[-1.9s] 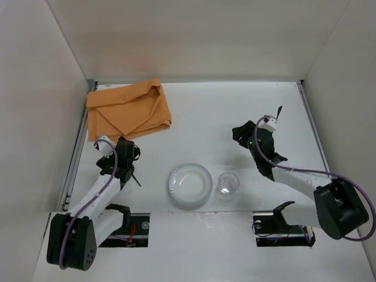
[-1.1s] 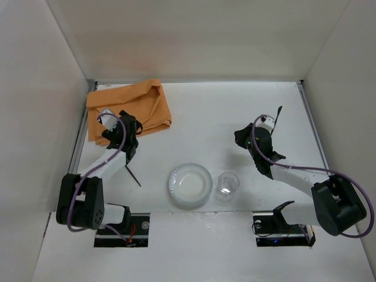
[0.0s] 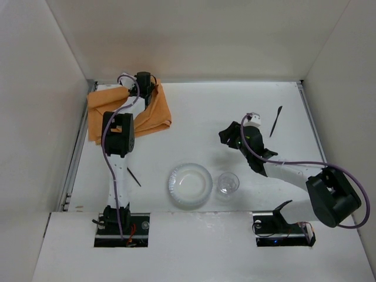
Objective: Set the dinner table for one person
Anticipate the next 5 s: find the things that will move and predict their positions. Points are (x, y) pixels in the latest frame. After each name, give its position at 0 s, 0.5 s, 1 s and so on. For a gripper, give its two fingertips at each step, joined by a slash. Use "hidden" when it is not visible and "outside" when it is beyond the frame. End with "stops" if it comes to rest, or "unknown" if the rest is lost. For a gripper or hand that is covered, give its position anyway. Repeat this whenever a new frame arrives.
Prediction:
orange cloth placemat: (129, 110) (147, 110) (166, 112) (166, 112) (166, 112) (170, 114) (180, 119) (183, 120) (183, 120) (183, 119) (201, 111)
robot's left gripper: (146, 90)/(149, 84) (180, 100)/(181, 99) (196, 114)/(200, 113) (162, 134)/(171, 129) (167, 146)/(177, 141) (170, 145)/(173, 144) (155, 144)/(158, 142) (159, 153)/(170, 148) (168, 152)/(177, 148) (172, 149)/(174, 147) (166, 144)/(168, 143)
robot's right gripper: (220, 132)/(229, 135) (221, 131)/(230, 134) (224, 127)/(236, 132) (216, 125)/(224, 127) (204, 113)/(217, 114) (207, 116)/(208, 116) (208, 140)/(216, 140) (208, 139)/(223, 137) (204, 142)/(218, 135) (210, 139)/(213, 137) (241, 109)/(241, 109)

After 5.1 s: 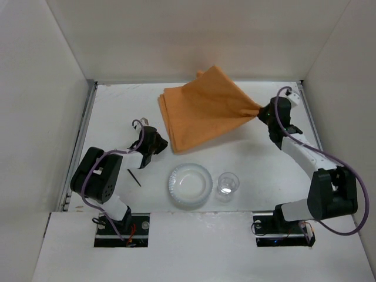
orange cloth placemat: (206, 109) (216, 113) (216, 113) (206, 116) (188, 119) (189, 118) (191, 118) stops
robot's left gripper: (165, 143)/(166, 142) (160, 146)/(167, 142) (176, 136)/(187, 132) (173, 133)/(175, 132) (149, 137)/(151, 136) stops
robot's right gripper: (261, 110)/(261, 110) (255, 126)/(266, 134) (248, 121)/(262, 127) (249, 121)/(257, 124) (210, 117)/(225, 115) (202, 126)/(214, 118) (217, 112)/(219, 111) (214, 111)/(227, 107) (216, 119)/(221, 116) (242, 99)/(246, 100) (244, 113)/(256, 117)

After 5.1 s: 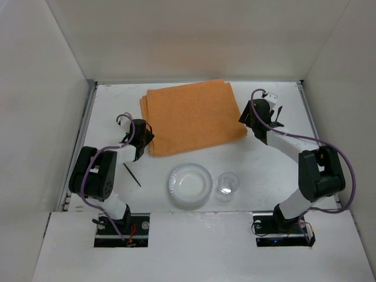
clear plastic cup: (228, 184) (228, 184) (228, 184) (228, 184) (228, 184) (228, 184) (228, 183) (229, 167) (229, 110) (225, 94) (223, 98)
robot's left gripper: (147, 136)/(150, 133) (151, 148)/(160, 142) (151, 146)/(154, 144) (149, 145)/(150, 144) (148, 148)/(150, 145) (141, 142)/(149, 135) (158, 140)/(163, 138) (157, 142)/(163, 140) (155, 143)/(162, 141) (153, 144)/(160, 141) (152, 143)/(159, 140)
robot's right gripper: (245, 116)/(257, 122) (243, 129)/(250, 133) (242, 136)/(242, 136) (239, 146)/(239, 146) (241, 141)/(241, 142) (238, 136)/(248, 141) (235, 173)/(246, 173) (239, 175)/(239, 175) (238, 100)/(238, 100) (234, 93)/(234, 93) (232, 96)/(234, 96)

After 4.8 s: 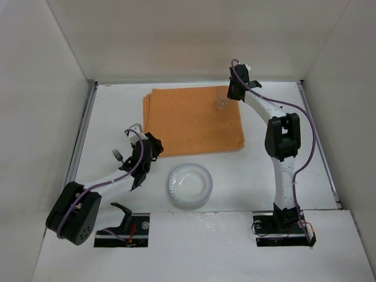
white plate: (190, 184) (190, 184) (190, 184) (190, 184) (189, 184) (187, 161) (186, 131) (187, 126) stops
robot's left gripper: (152, 143)/(159, 140) (151, 144)/(157, 140) (148, 139)/(152, 137) (148, 140)/(154, 137) (144, 140)/(150, 137) (143, 141)/(150, 138) (142, 142)/(149, 138) (142, 142)/(150, 138) (143, 142)/(150, 138) (147, 142)/(154, 139) (148, 142)/(155, 139)
robot's right gripper: (233, 97)/(233, 97) (230, 94)/(240, 96) (211, 146)/(221, 146) (206, 166)/(216, 167) (202, 179)/(204, 179) (201, 161)/(201, 161) (198, 124)/(199, 124) (199, 126)/(201, 127) (206, 126)/(214, 131) (272, 120)/(274, 122) (274, 124)/(277, 126)

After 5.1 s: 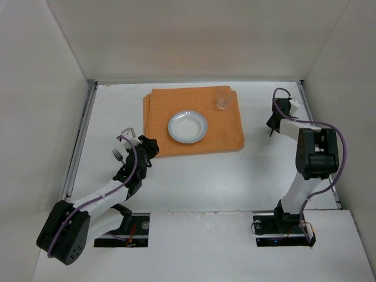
black knife: (276, 121) (276, 121) (276, 121) (272, 115) (223, 133) (218, 128) (215, 123) stops
robot's left gripper: (148, 142)/(154, 139) (146, 142)/(152, 139) (145, 142)/(151, 139) (144, 142)/(150, 139) (144, 143)/(150, 139) (145, 143)/(151, 139) (145, 144)/(151, 140) (145, 143)/(151, 140) (141, 146)/(148, 141) (126, 162)/(131, 158) (127, 173)/(130, 170)
robot's right gripper: (274, 125)/(277, 127) (275, 124)/(276, 125) (274, 126)/(275, 127) (270, 119)/(270, 119) (224, 137)/(224, 137) (218, 133)/(218, 133) (217, 130)/(217, 130) (214, 130)/(216, 130) (219, 124)/(224, 125) (226, 141)/(228, 141) (222, 138)/(224, 138)

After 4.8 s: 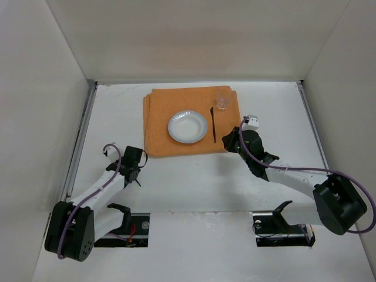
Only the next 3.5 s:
black fork: (127, 167) (129, 160) (157, 130) (160, 128) stops
robot's left gripper: (126, 175)/(131, 171) (128, 170)/(130, 169) (155, 132)/(157, 132) (160, 130)/(162, 130) (160, 130)/(162, 130) (159, 130)/(164, 130) (140, 132)/(161, 127) (120, 152)/(140, 140)
robot's right gripper: (223, 138)/(225, 138) (223, 138)/(227, 139) (223, 138)/(227, 139) (223, 139)/(227, 140) (223, 140)/(227, 141) (221, 140)/(229, 141) (225, 137)/(233, 139) (247, 132)/(256, 137)

